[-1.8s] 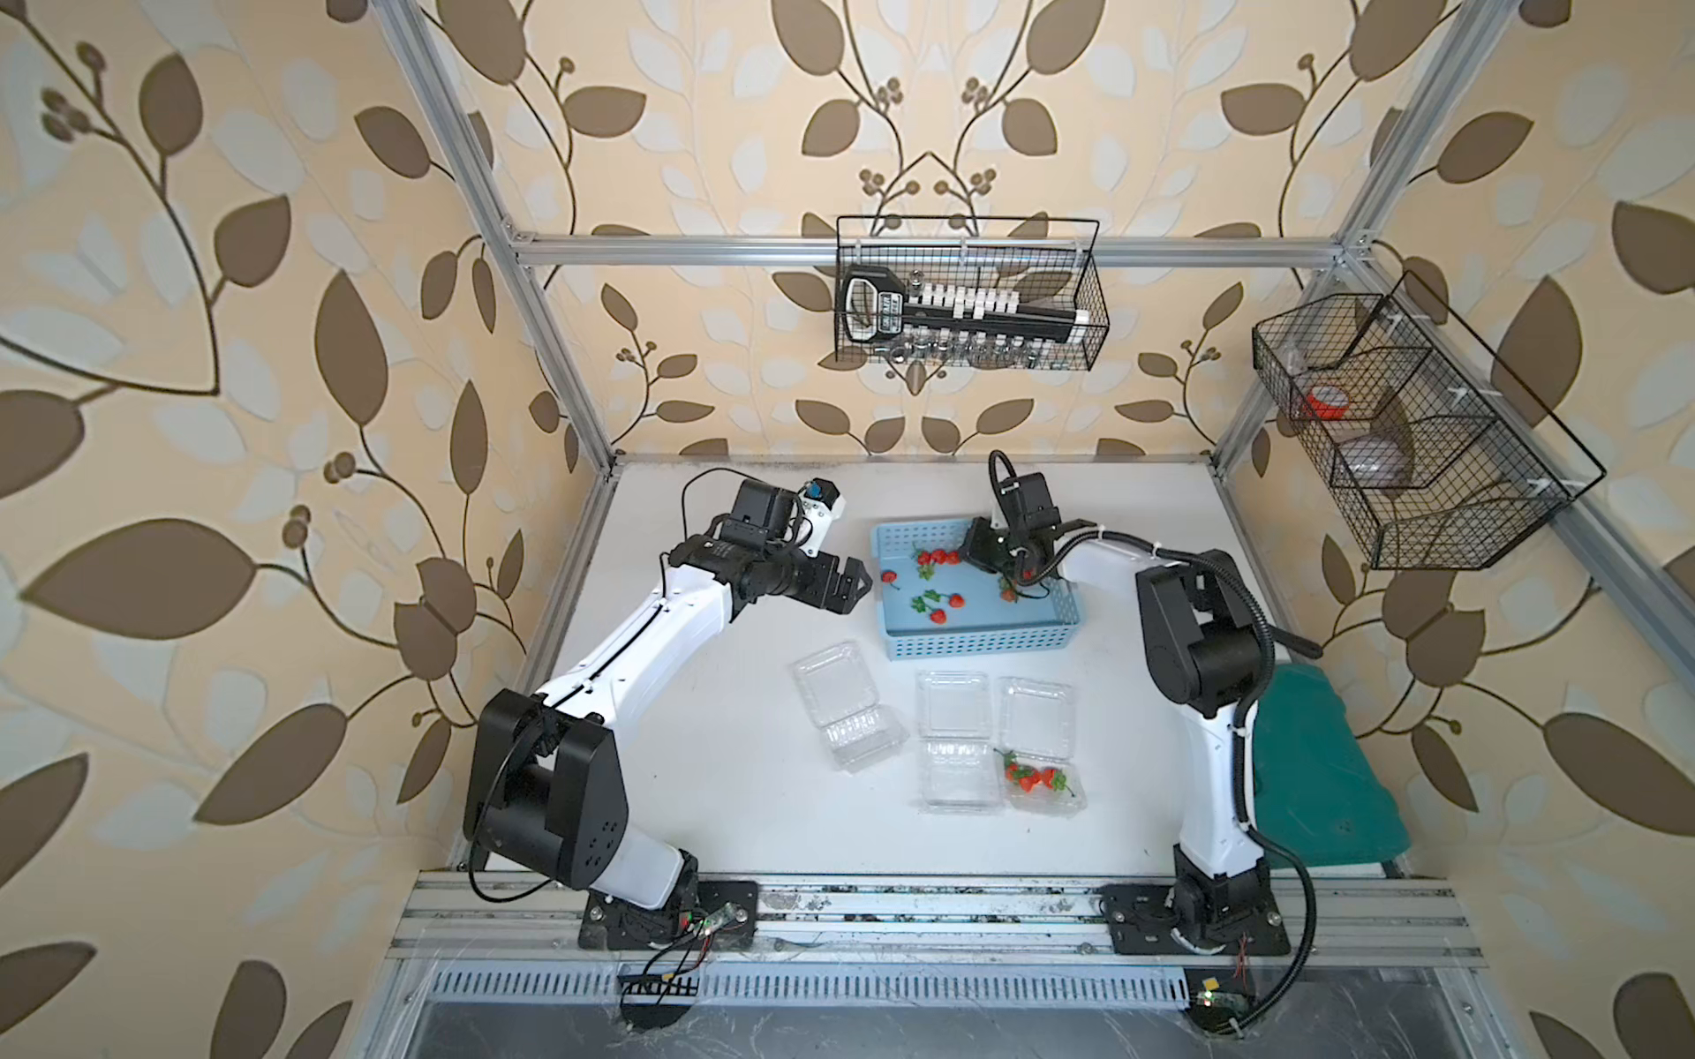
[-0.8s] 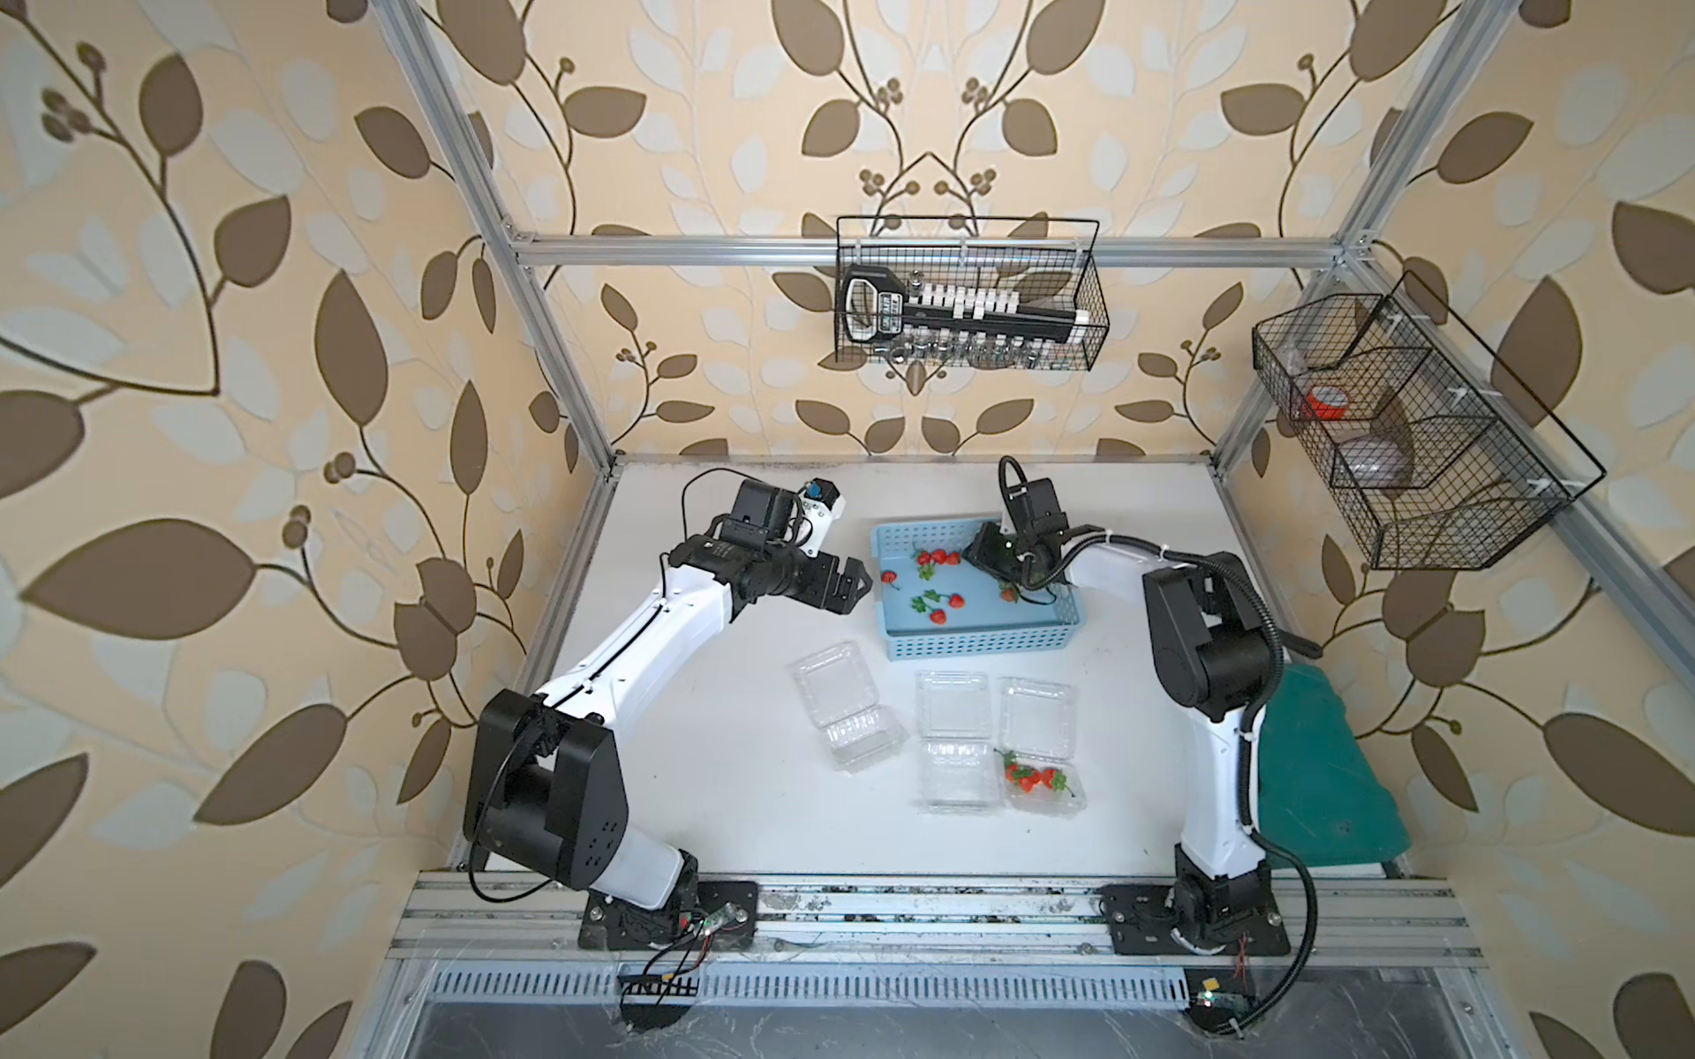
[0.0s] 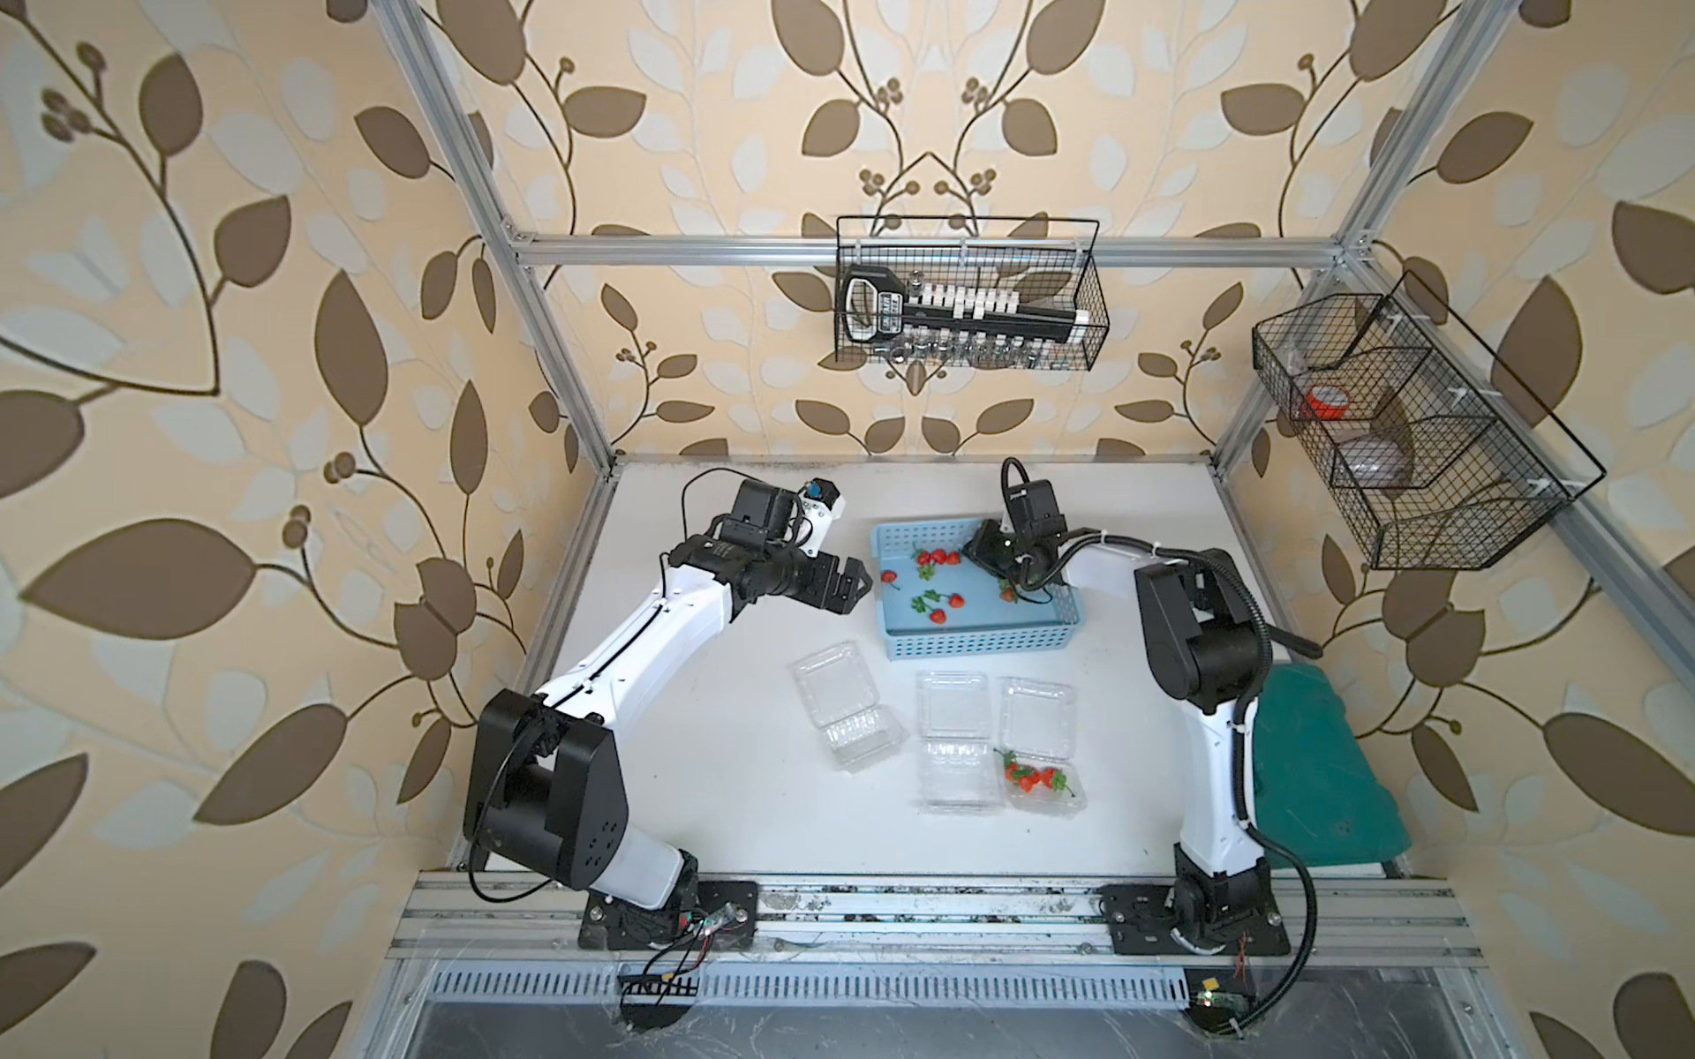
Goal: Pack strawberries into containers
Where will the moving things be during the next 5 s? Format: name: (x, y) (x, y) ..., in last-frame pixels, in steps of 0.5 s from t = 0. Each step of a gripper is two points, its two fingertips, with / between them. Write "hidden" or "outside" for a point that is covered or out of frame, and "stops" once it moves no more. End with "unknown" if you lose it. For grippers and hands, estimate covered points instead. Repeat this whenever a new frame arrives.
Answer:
red strawberry: (953, 559) (951, 553) (956, 552) (973, 582) (1001, 669) (1043, 774) stops
robot's right gripper: (964, 549)/(974, 555) (963, 541)/(965, 543) (964, 544)/(965, 544) (972, 547)/(973, 547) (1007, 669)/(1008, 669) (1047, 767)/(1048, 767) (1036, 708)/(1058, 709) (988, 569)/(1008, 571) (973, 528)/(991, 526) (974, 543)/(993, 537) (973, 550)/(991, 544)

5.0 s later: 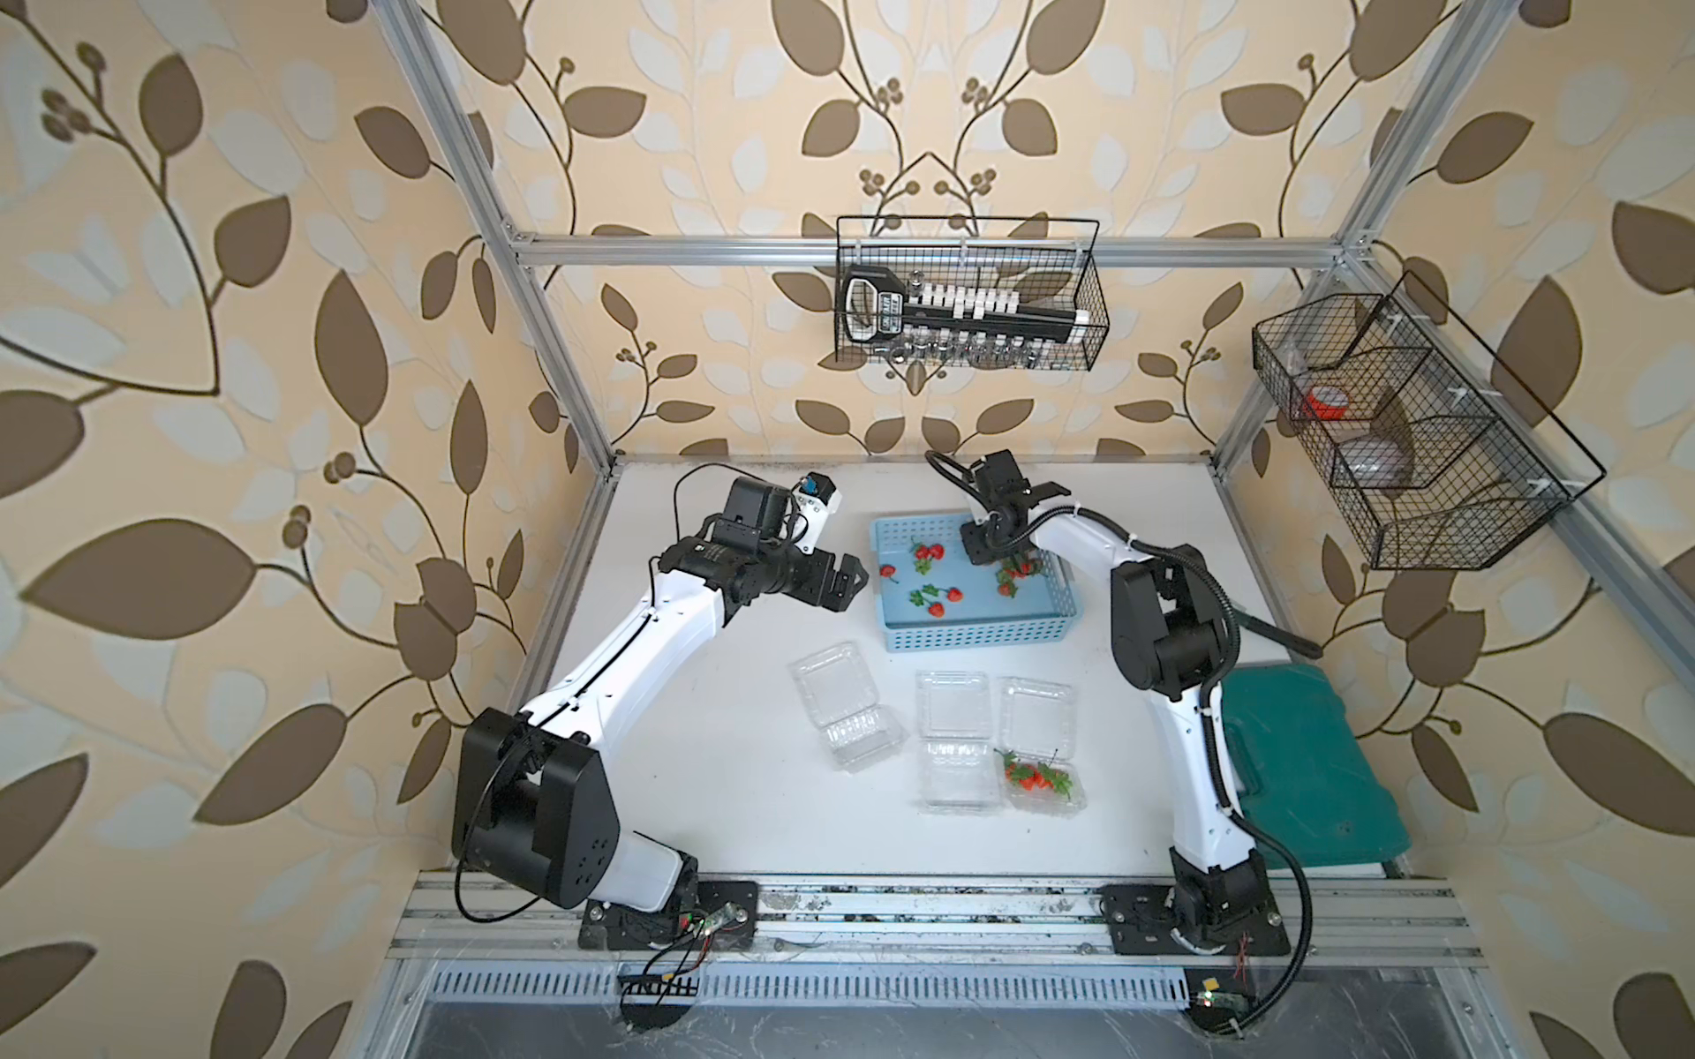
robot's right gripper: (973, 550)/(991, 544) (976, 552)/(994, 546) (981, 560)/(998, 555) (984, 558)/(985, 558) (976, 530)/(977, 530) (977, 567)/(978, 566) (1013, 692)/(1014, 692) (1033, 772)/(1050, 770) (1067, 744)/(1095, 749) (1066, 788)/(1090, 793) (1073, 793)/(1074, 793)

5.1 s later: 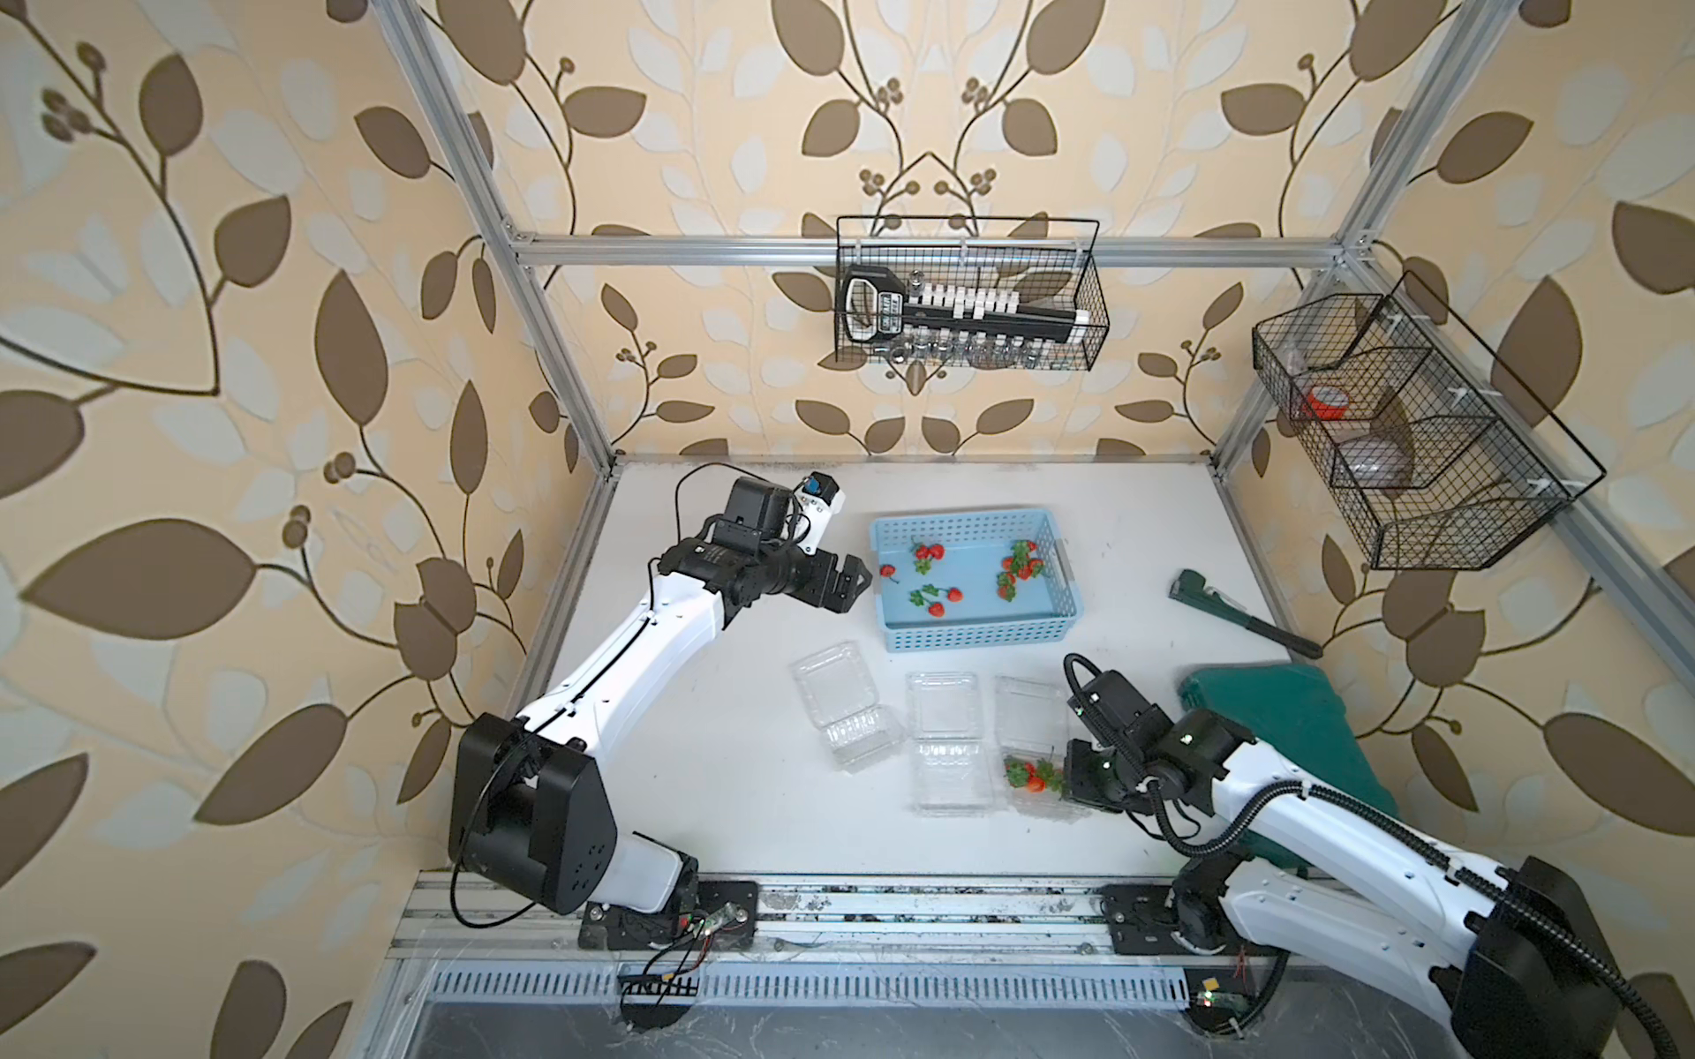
clear clamshell container: (1035, 744) (1026, 721) (1012, 699) (1008, 685) stops
red strawberry: (1041, 773) (1034, 752) (1014, 717) (1011, 703) (1022, 702) (1017, 689) stops
red strawberry: (1022, 776) (1015, 755) (999, 720) (998, 706) (1009, 704) (1003, 691) stops
robot's left gripper: (812, 558)/(869, 580) (827, 570)/(882, 591) (840, 576)/(893, 599) (840, 577)/(893, 599) (840, 577)/(893, 599) (841, 578)/(893, 600) (878, 570)/(931, 597) (931, 575)/(977, 603) (963, 575)/(1006, 602) (986, 584)/(1025, 611) (997, 599)/(1035, 625)
robot's right gripper: (1073, 791)/(1074, 791) (1069, 762)/(1070, 763) (1052, 728)/(1053, 728) (1052, 725)/(1053, 725) (1062, 712)/(1063, 712) (1049, 687)/(1052, 687) (1039, 678)/(1056, 679) (1069, 692)/(1089, 699) (1062, 701)/(1080, 709) stops

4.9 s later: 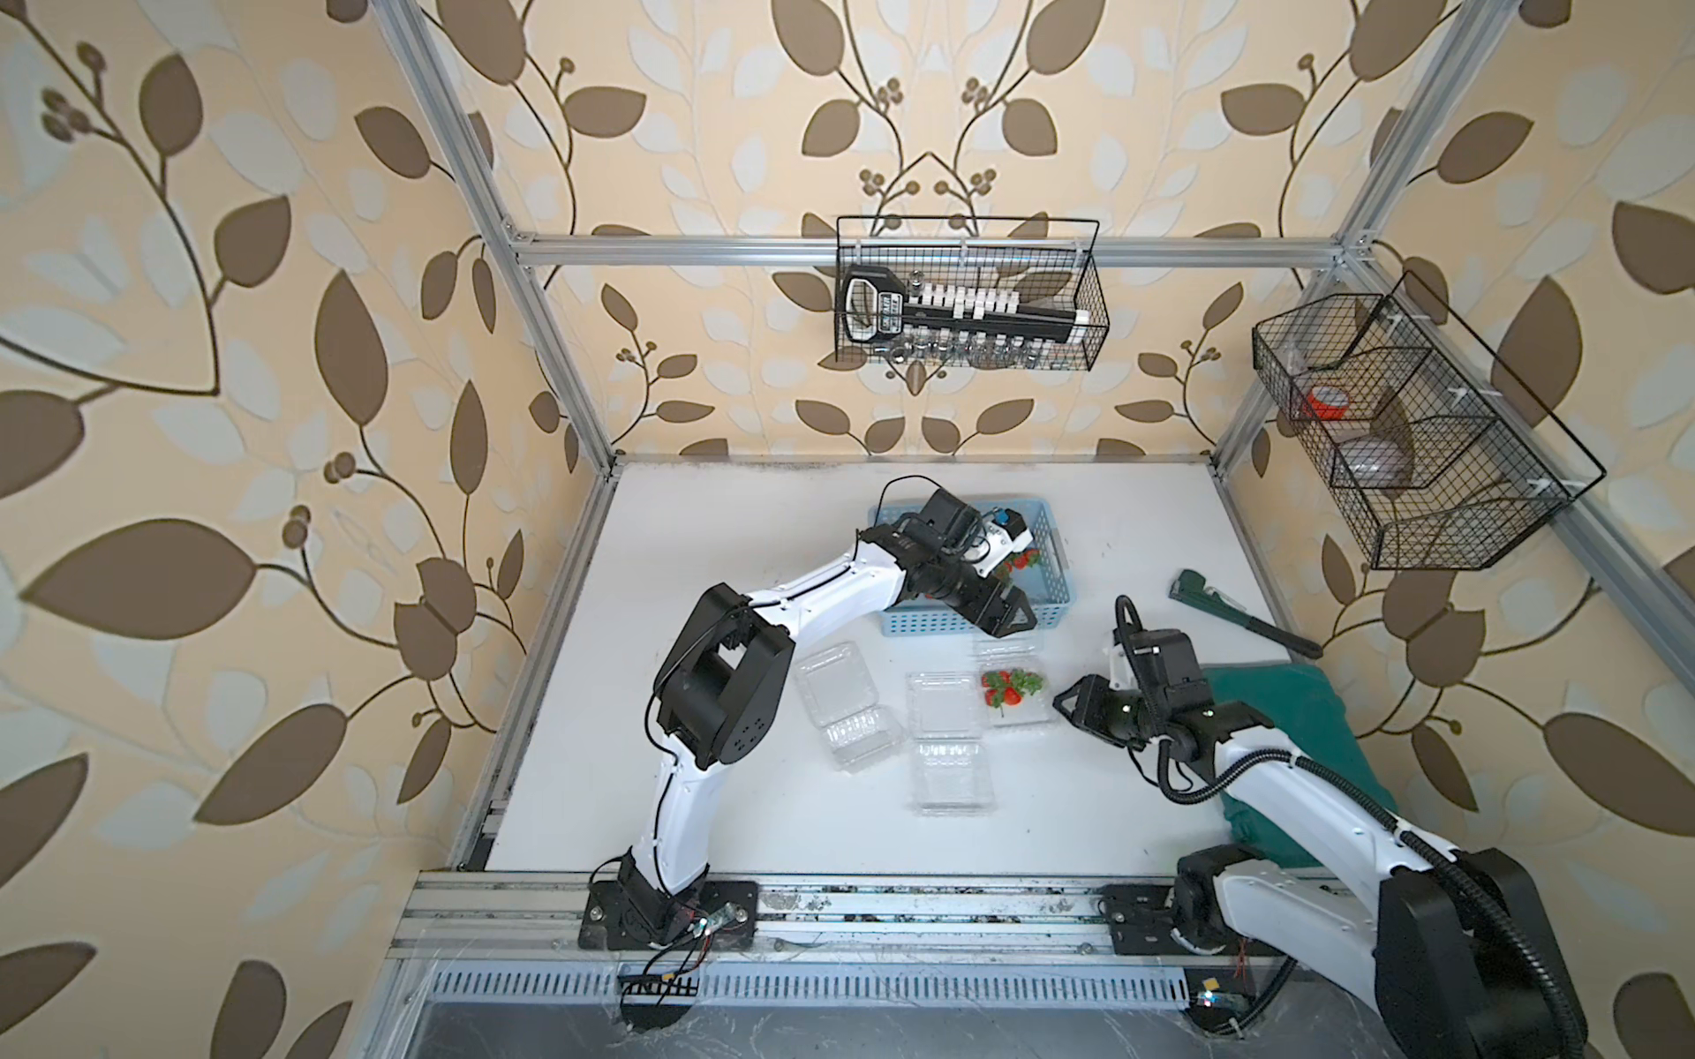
clear clamshell container: (1009, 680) (1009, 681) (1011, 685) (1014, 690) (1014, 691) (1014, 691) (1015, 691) (1016, 691) (1018, 691) (1019, 691) (1047, 680)
robot's left gripper: (995, 597)/(1034, 623) (1008, 626)/(1044, 654) (1014, 658)/(1049, 693) (1007, 692)/(1042, 731) (1006, 700)/(1038, 741) (1006, 698)/(1037, 738) (1006, 698)/(1037, 738) (981, 642)/(1016, 678) (890, 572)/(935, 590) (733, 526)/(783, 520) (739, 548)/(785, 539)
robot's right gripper: (1055, 703)/(1072, 712) (1053, 704)/(1070, 713) (1083, 684)/(1099, 695) (1068, 685)/(1084, 696) (1054, 698)/(1071, 708) (1044, 714)/(1058, 722) (1048, 719)/(1057, 724) (1047, 717)/(1066, 728) (1034, 669)/(1056, 674) (966, 711)/(987, 710) (978, 696)/(999, 698)

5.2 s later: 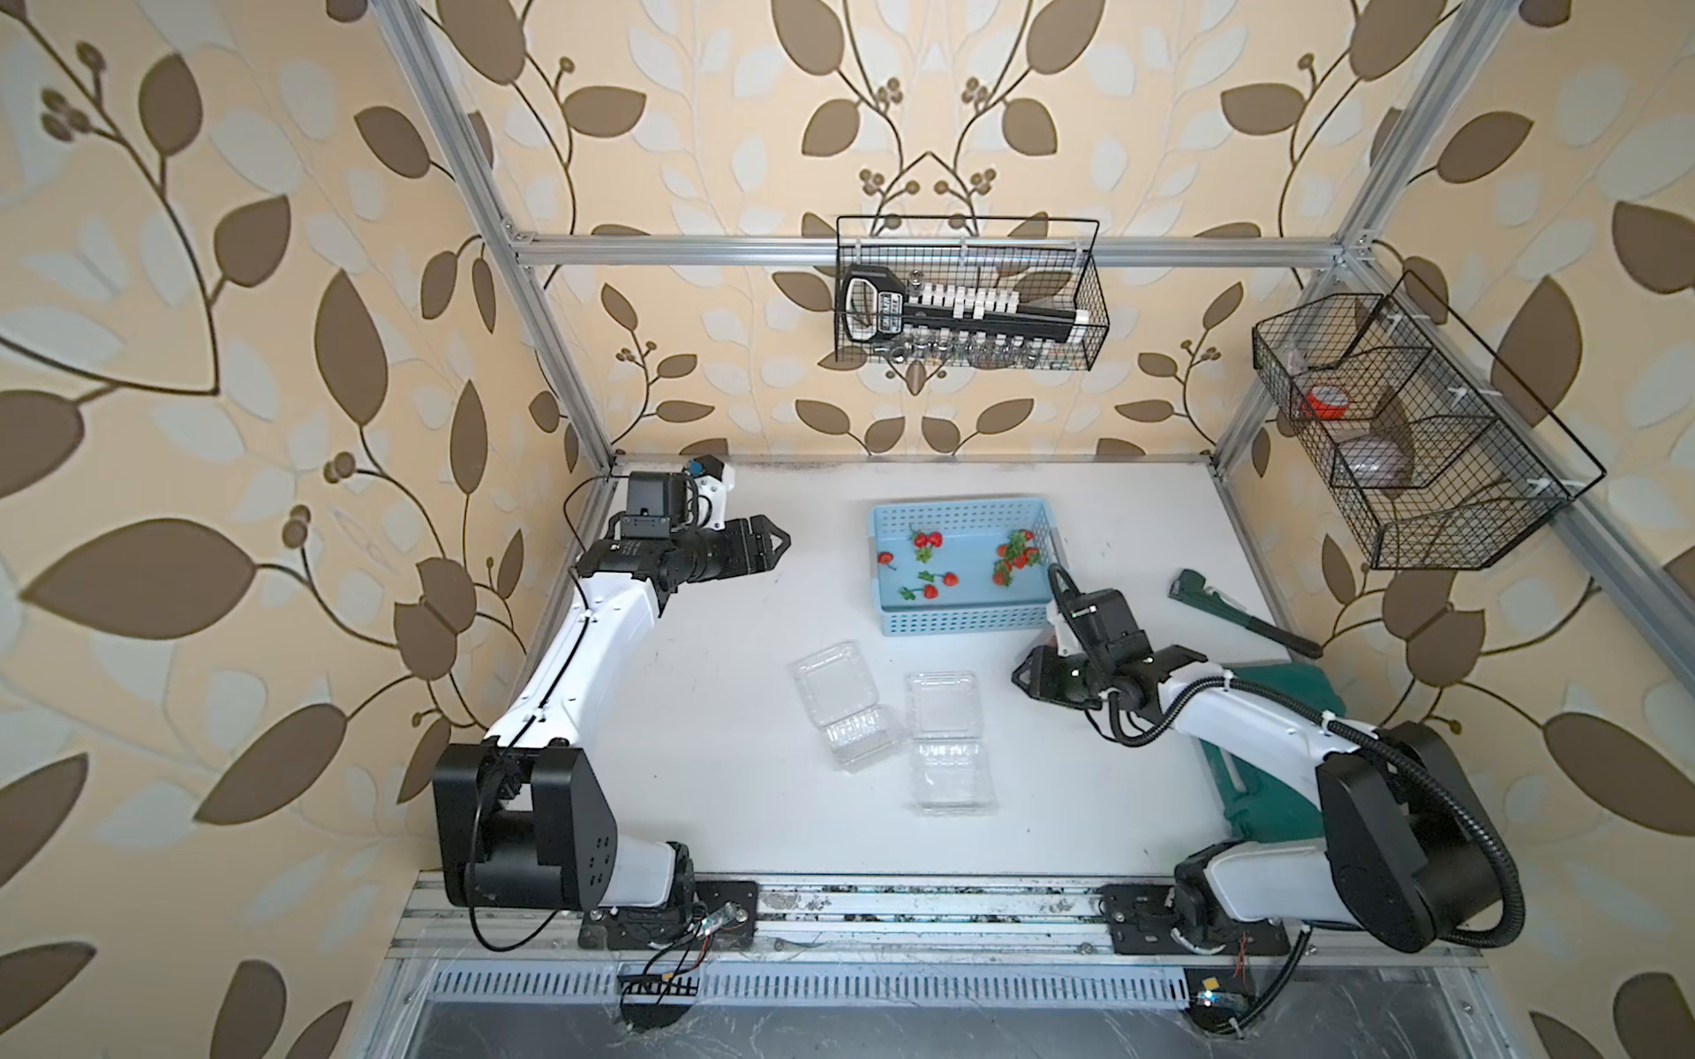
clear clamshell container: (1065, 672) (1085, 656) (1102, 643) stops
red strawberry: (935, 537) (935, 537) (935, 537) (935, 537) (935, 537) hidden hidden hidden (943, 617) (943, 689) (941, 767)
robot's left gripper: (743, 549)/(787, 540) (753, 552)/(796, 546) (781, 558)/(827, 562) stops
robot's right gripper: (1014, 679)/(1034, 684) (1062, 618)/(1083, 624) (975, 558)/(997, 559) (925, 530)/(945, 535) (921, 523)/(940, 529) (925, 529)/(943, 534) (929, 533)/(939, 536) (942, 524)/(952, 526) (940, 561)/(951, 561) (950, 733)/(961, 729) (938, 776)/(957, 767)

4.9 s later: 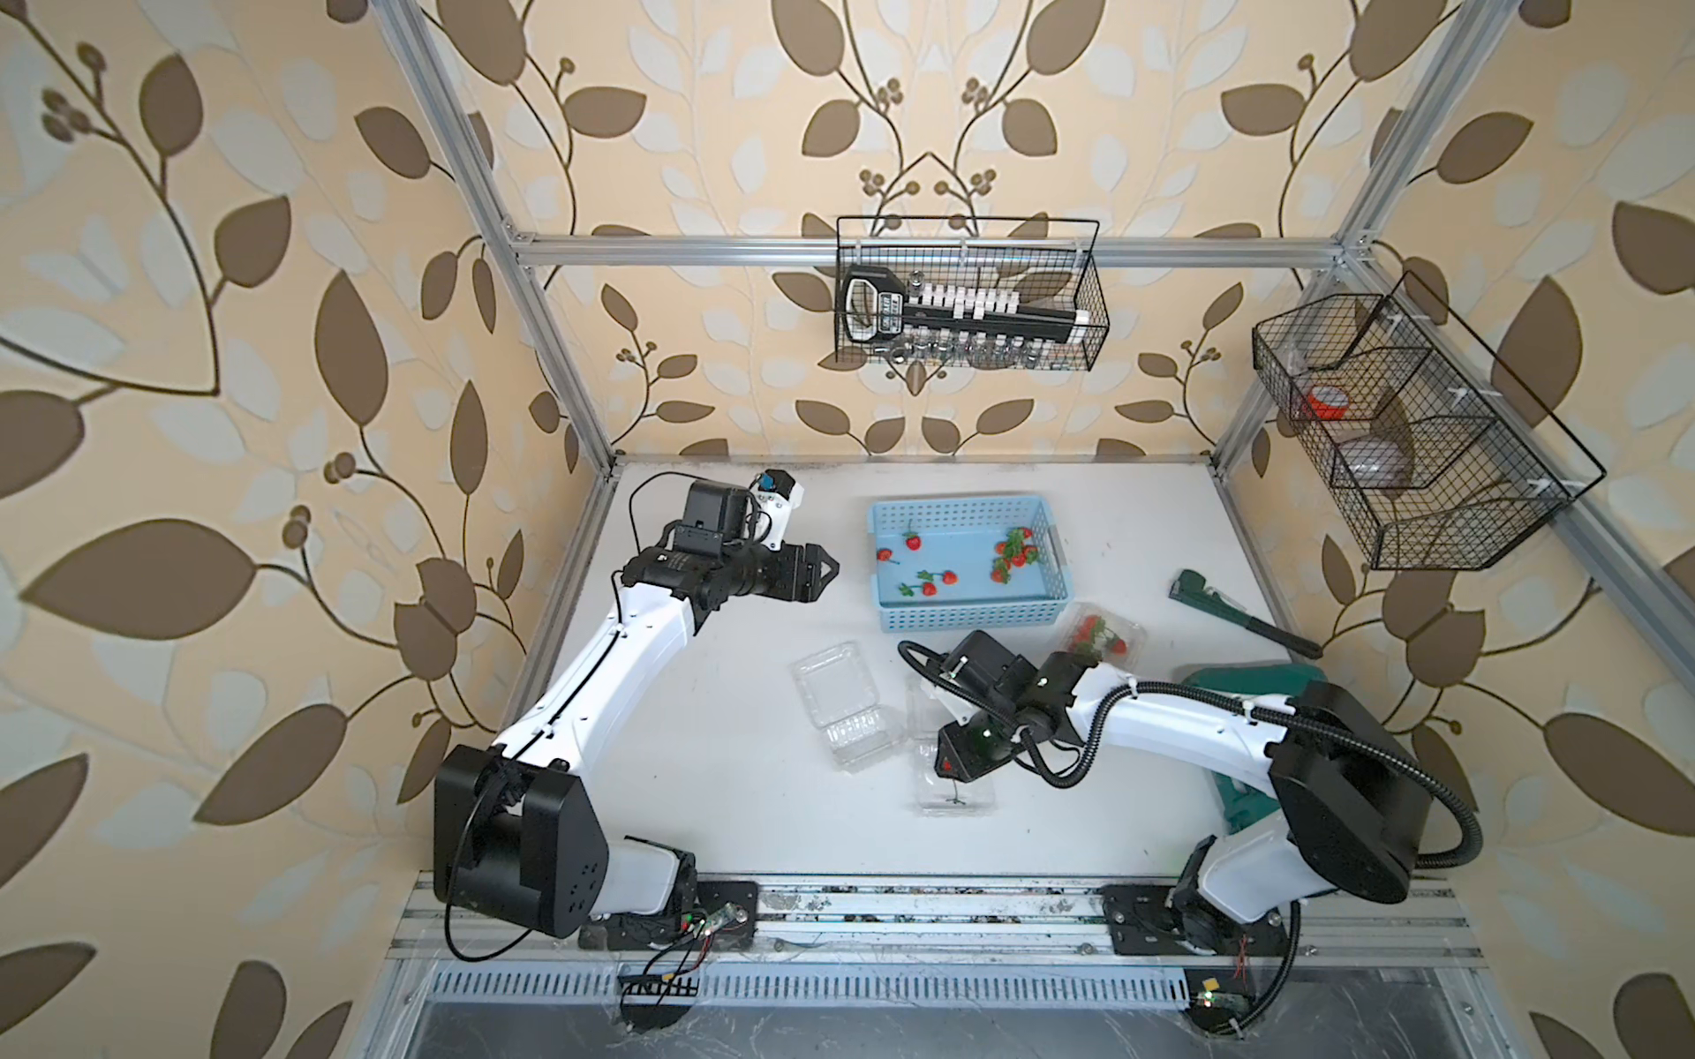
robot's right gripper: (938, 772)/(953, 765) (933, 709)/(957, 699) (935, 566)/(961, 565) (902, 529)/(927, 527) (903, 538)/(928, 536) (903, 536)/(924, 535) (908, 538)/(918, 537) (923, 532)/(931, 532) (941, 638)/(949, 635) (967, 760)/(978, 755) (960, 761)/(984, 749)

